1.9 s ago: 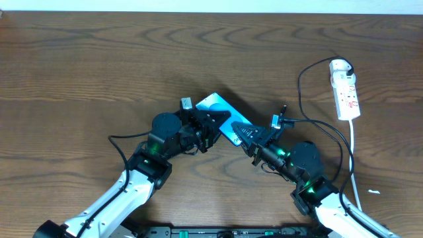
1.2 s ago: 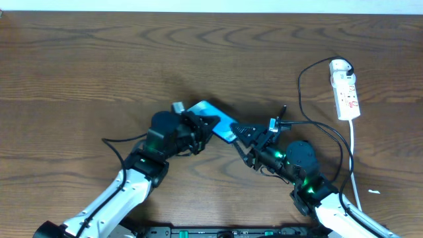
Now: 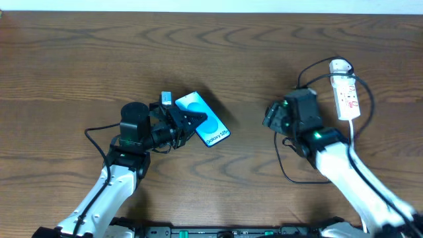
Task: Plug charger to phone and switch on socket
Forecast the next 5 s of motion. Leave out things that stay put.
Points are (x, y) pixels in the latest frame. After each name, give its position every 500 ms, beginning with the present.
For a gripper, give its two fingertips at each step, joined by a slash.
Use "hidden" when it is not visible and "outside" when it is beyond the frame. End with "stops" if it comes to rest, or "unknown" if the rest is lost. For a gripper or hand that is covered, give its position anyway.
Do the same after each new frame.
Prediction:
Galaxy smartphone with blue screen: (203, 120) (203, 120) (203, 120) (202, 116) (198, 100) (210, 99) (213, 97) (216, 96) stops
black charger cable: (312, 126) (312, 126) (312, 126) (309, 127) (300, 132) (295, 137) stops
robot's left gripper: (207, 117)/(207, 117) (207, 117)/(207, 117) (207, 117)/(207, 117) (205, 116)/(205, 115) (205, 96)/(205, 95) (217, 99)/(217, 99) (222, 97)/(222, 96) stops
robot's right gripper: (266, 114)/(289, 124) (269, 123)/(286, 131) (271, 122)/(279, 126) (266, 127)/(266, 127) (255, 144)/(255, 144) (249, 155)/(249, 155) (243, 155)/(243, 155) (243, 153)/(243, 153) (242, 151)/(242, 151) (242, 150)/(242, 150) (243, 147)/(243, 147)

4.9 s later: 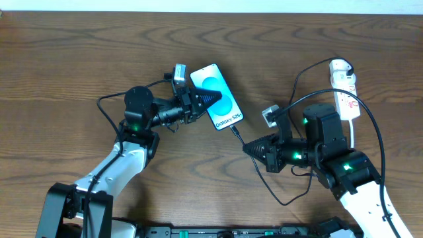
Galaxy smartphone with blue screen: (217, 97) (221, 99) (221, 96) (224, 96) (225, 101) (222, 103) (222, 103) (219, 99) (220, 97) (223, 110) (223, 123)
robot's left gripper: (222, 96)/(222, 96) (227, 99)/(227, 98) (229, 98)/(229, 97) (228, 95)/(229, 95) (228, 102)/(228, 101) (227, 102)/(227, 102) (227, 102)/(227, 102) (225, 99)/(225, 99) (228, 98)/(228, 98) (230, 113)/(231, 113) (226, 126)/(227, 126)
robot's right gripper: (243, 148)/(243, 148) (242, 144)/(242, 144) (241, 137)/(241, 137) (237, 133)/(239, 131) (235, 135)/(244, 127) (236, 144)/(249, 134) (229, 149)/(237, 145) (230, 140)/(230, 140) (223, 141)/(225, 140) (230, 159)/(258, 142) (246, 157)/(279, 137)

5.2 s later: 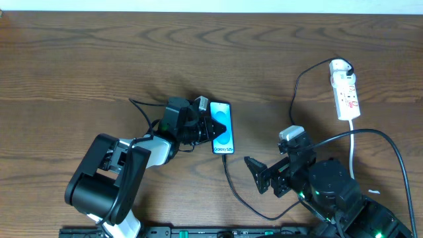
robot's left gripper: (225, 129)/(226, 129) (224, 132)/(226, 132) (230, 134)/(232, 133) (229, 133)/(235, 133) (228, 132)/(236, 131) (226, 126)/(235, 125) (222, 124)/(231, 122) (214, 121)/(223, 119) (192, 119)/(205, 116) (138, 112)/(160, 110) (100, 157)/(138, 154)
robot's right gripper: (246, 156)/(280, 137) (247, 155)/(281, 137) (247, 155)/(281, 137) (247, 155)/(281, 137) (245, 152)/(279, 136) (242, 151)/(276, 135) (242, 150)/(277, 135) (243, 152)/(278, 136) (243, 154)/(276, 139) (268, 138)/(268, 138) (308, 126)/(308, 126)

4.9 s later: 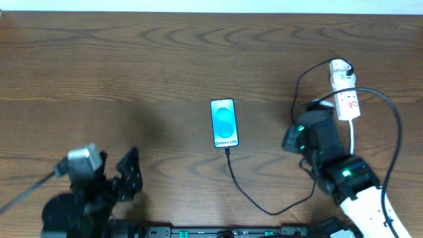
robot's left gripper: (108, 151)/(139, 148) (93, 159)/(133, 153) (94, 162)/(133, 156) (99, 181)/(137, 173) (97, 183)/(136, 176) (94, 190)/(133, 184) stops
robot's right gripper: (298, 126)/(298, 126) (340, 126)/(340, 126) (358, 118)/(358, 118) (369, 101)/(369, 101) (361, 90)/(361, 90) (353, 88)/(353, 88) (353, 86)/(353, 86) (351, 89)/(351, 89) (352, 88)/(352, 88) (354, 86)/(354, 86) (351, 89)/(351, 89)

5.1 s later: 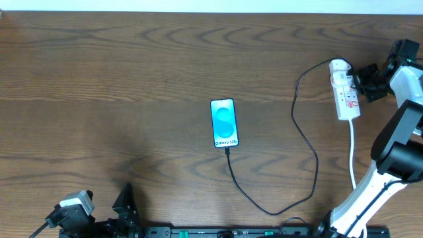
robot's right gripper: (351, 88)/(351, 88) (352, 88)/(352, 88) (356, 74)/(356, 74) (351, 82)/(351, 82) (354, 90)/(354, 90) (355, 88)/(355, 88) (354, 87)/(354, 87) (354, 87)/(354, 87) (350, 89)/(350, 89) (352, 96)/(352, 96) outside

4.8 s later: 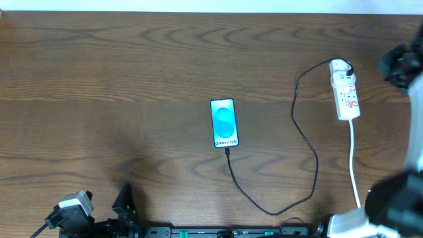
robot's left gripper: (93, 190)/(132, 184) (91, 191)/(130, 183) (81, 168)/(122, 163) (96, 130)/(133, 127) (107, 130)/(140, 127) (113, 137)/(144, 132) stops
robot's right gripper: (396, 68)/(396, 68) outside outside outside outside outside outside outside outside outside outside

